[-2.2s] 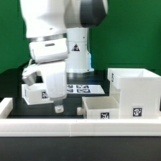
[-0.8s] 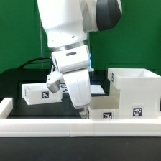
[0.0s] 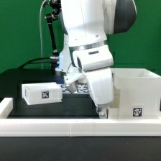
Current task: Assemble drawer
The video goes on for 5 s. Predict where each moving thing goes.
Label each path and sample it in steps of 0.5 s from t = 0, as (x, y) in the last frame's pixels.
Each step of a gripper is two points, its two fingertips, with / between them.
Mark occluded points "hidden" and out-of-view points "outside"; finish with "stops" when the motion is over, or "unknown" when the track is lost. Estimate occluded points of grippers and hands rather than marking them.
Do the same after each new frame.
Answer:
white drawer with knob: (120, 108) (126, 108) (128, 108) stops
gripper: (102, 116)/(97, 107) (108, 117)/(102, 108) (103, 118)/(97, 108) (69, 108)/(68, 100) (63, 96)/(65, 89) (56, 95)/(65, 88) (50, 90)/(69, 85) (49, 89)/(71, 85) (45, 83)/(66, 80) (45, 84)/(66, 80) (46, 88)/(65, 85)

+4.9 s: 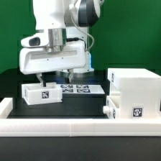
white drawer with knob: (42, 93) (42, 93) (42, 93) (46, 93) (53, 92) (74, 91) (77, 92) (80, 89) (86, 90) (89, 91) (92, 92)
gripper: (45, 86)/(65, 83) (47, 94)/(66, 90) (49, 95)/(62, 93) (55, 94)/(57, 94) (67, 92)/(69, 92) (85, 90)/(87, 90) (85, 90)/(86, 90) (80, 88)/(80, 88) (78, 88)/(78, 88) (78, 89)/(78, 88) (82, 89)/(82, 89)

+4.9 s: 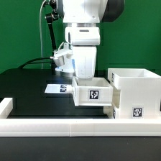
white drawer with knob: (92, 92) (95, 92) (95, 94) (96, 94) (96, 94) (97, 94) (99, 94) (100, 94) (100, 94) (101, 94) (106, 94)
gripper: (81, 89)/(81, 89) (83, 90)/(83, 89) (84, 92)/(84, 91) (84, 92)/(84, 91) (85, 91)/(85, 90) (86, 91)/(86, 91) (88, 92)/(88, 91) (88, 92)/(88, 91) (87, 92)/(87, 92) (88, 92)/(88, 91) (94, 92)/(94, 92)

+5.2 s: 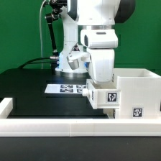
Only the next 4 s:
white drawer with knob: (108, 94) (108, 94) (108, 94) (108, 94) (108, 94) (108, 94) (108, 94) (110, 94) (117, 94)
gripper: (96, 92)/(96, 91) (97, 94)/(94, 89) (99, 84)/(95, 78) (79, 72)/(75, 67) (69, 83)/(66, 76) (70, 93)/(68, 84) (82, 94)/(79, 85) (83, 96)/(81, 87) (97, 95)/(92, 86)

